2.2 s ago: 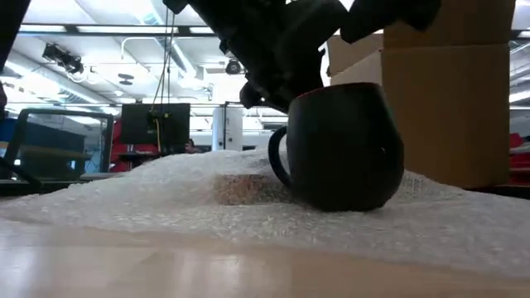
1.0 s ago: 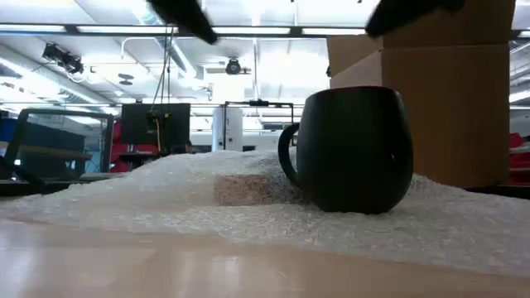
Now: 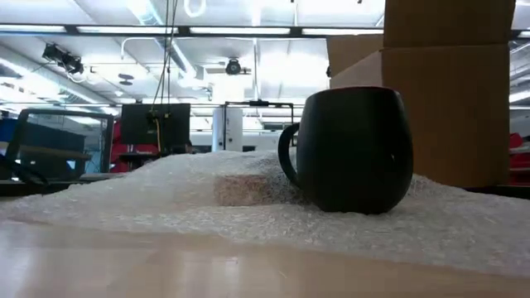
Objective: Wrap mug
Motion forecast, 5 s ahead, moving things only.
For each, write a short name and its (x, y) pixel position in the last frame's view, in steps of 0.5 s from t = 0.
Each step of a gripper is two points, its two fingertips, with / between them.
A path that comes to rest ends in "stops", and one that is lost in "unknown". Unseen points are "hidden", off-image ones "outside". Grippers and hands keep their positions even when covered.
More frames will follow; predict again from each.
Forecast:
bubble wrap sheet: (286, 207) (286, 207) (286, 207) (286, 207) (315, 167) (315, 154) (317, 148) (319, 142) stops
left gripper: outside outside outside outside outside outside outside (331, 11)/(336, 3) (338, 17)/(342, 7) (334, 40)/(338, 24) (337, 33)/(341, 19)
right gripper: outside outside outside outside outside (455, 78)/(442, 76) (414, 40)/(403, 37) (391, 22)/(380, 17) (387, 18)/(376, 13) (378, 10)/(368, 7) (377, 11)/(367, 7)

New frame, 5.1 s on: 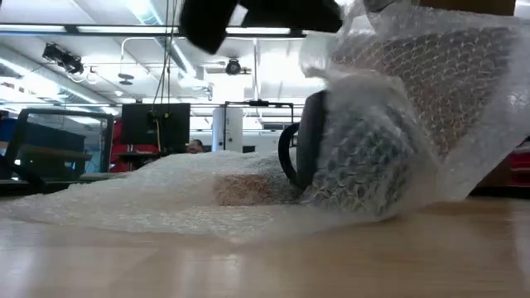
bubble wrap sheet: (319, 142) (319, 138) (319, 136) (319, 137) (318, 138) (317, 138) (313, 140) (307, 144) (282, 159) (270, 168) (261, 176)
left gripper: (338, 31)/(342, 18) (330, 45)/(335, 34) (323, 58)/(328, 49) (316, 71)/(323, 61) (310, 85)/(319, 73) (305, 95)/(316, 82) (311, 95)/(320, 82) (324, 88)/(333, 79) (340, 60)/(349, 50) outside outside
right gripper: (377, 12)/(367, 7) outside outside outside outside outside (489, 37)/(479, 31) outside (399, 98)/(388, 89) (416, 86)/(406, 79) (448, 70)/(441, 65)

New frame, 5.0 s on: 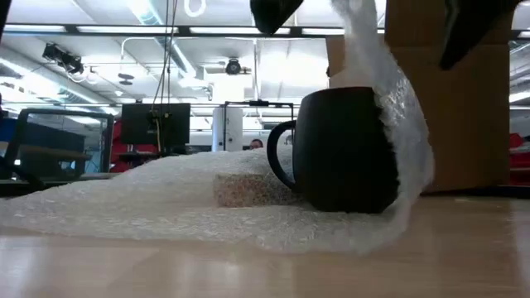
black mug: (345, 150) (345, 149) (345, 149) (346, 148) (343, 146) (342, 143) (345, 144) (343, 144) (341, 143) (342, 142) (341, 139)
bubble wrap sheet: (261, 176) (277, 153) (294, 145) (300, 137) (299, 132) (290, 131) (286, 129) (283, 130) (280, 130) (285, 128) (285, 125)
right gripper: (448, 70)/(441, 65) (477, 26)/(469, 24) (429, 66)/(420, 60) (368, 59)/(358, 52) (319, 46)/(309, 39) (299, 22)/(291, 16) (298, 5)/(290, 1) outside outside outside outside

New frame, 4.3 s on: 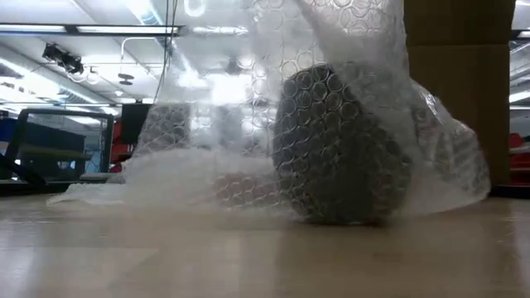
black mug: (343, 143) (341, 140) (340, 137) (335, 136) (331, 136) (335, 136) (352, 148) (357, 150) stops
bubble wrap sheet: (285, 129) (285, 126) (286, 123) (285, 123) (284, 122) (285, 122) (297, 132) (303, 138) (305, 143) (308, 147) (310, 147)
right gripper: outside outside outside outside (397, 65)/(388, 60) (388, 65)/(377, 60) (377, 71)/(365, 66) (373, 77)/(362, 73) (372, 83)/(361, 79) (371, 89)/(359, 85) (374, 89)/(363, 85)

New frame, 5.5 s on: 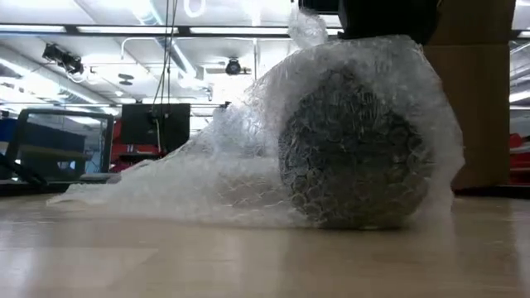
black mug: (354, 150) (358, 151) (357, 151) (359, 151) (362, 151) (365, 151) (368, 151) (369, 151) (376, 151) stops
bubble wrap sheet: (302, 151) (306, 151) (306, 151) (306, 149) (306, 147) (306, 144) (312, 151) (314, 149) (319, 147) stops
left gripper: outside (181, 142)/(189, 132) (221, 144)/(233, 132) (224, 123)/(236, 110) (217, 95)/(228, 84) (210, 67)/(221, 57) (256, 13)/(263, 5) outside (383, 33)/(392, 28) (383, 35)/(392, 29) (285, 42)/(293, 35)
right gripper: (373, 106)/(360, 103) (371, 113)/(359, 109) (361, 98)/(348, 94) (363, 92)/(350, 88) (368, 89)/(355, 85) (373, 85)/(360, 82) (383, 120)/(370, 117) (386, 108)/(373, 104) (399, 77)/(386, 74) (389, 65)/(377, 61) (382, 70)/(369, 67)

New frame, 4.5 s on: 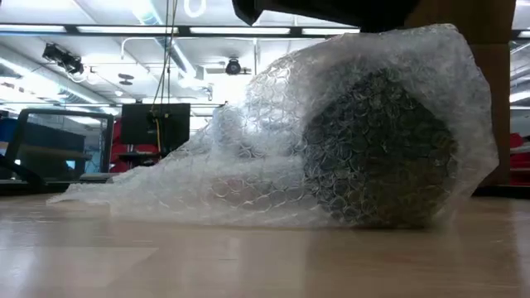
black mug: (378, 151) (380, 150) (382, 150) (383, 150) (382, 150) (380, 150) (380, 150) (378, 151) (393, 144) (402, 142) (402, 144)
bubble wrap sheet: (320, 147) (323, 146) (326, 146) (327, 147) (326, 148) (321, 141) (325, 147) (320, 147) (302, 161) (294, 166) (298, 166)
left gripper: (383, 35)/(392, 29) (285, 42)/(293, 35) (187, 48)/(194, 40) (158, 70)/(167, 60) (159, 69)/(168, 60) (163, 67)/(173, 58) (165, 73)/(175, 64) (169, 107)/(180, 99) (225, 176)/(236, 164) (221, 179)/(233, 167) (215, 181)/(229, 170)
right gripper: (389, 65)/(377, 61) (382, 70)/(369, 67) (374, 75)/(362, 72) (376, 92)/(364, 88) (384, 106)/(371, 103) (368, 78)/(355, 75) (391, 103)/(379, 99) (393, 112)/(380, 108) (402, 95)/(388, 92) (406, 89)/(392, 86) (406, 89)/(392, 86)

